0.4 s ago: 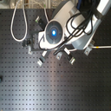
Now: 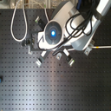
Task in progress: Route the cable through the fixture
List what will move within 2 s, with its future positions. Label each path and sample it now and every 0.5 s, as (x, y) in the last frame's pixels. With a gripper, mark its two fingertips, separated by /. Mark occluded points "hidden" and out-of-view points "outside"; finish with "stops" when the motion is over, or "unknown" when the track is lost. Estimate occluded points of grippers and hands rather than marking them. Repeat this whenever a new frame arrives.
white cable: (49, 27) (51, 27) (52, 28) (53, 28) (53, 28)
robot's right gripper: (55, 44)/(55, 44) (54, 45)/(55, 45) (55, 46)/(56, 46) (57, 47)/(57, 48) (57, 46)/(58, 46)

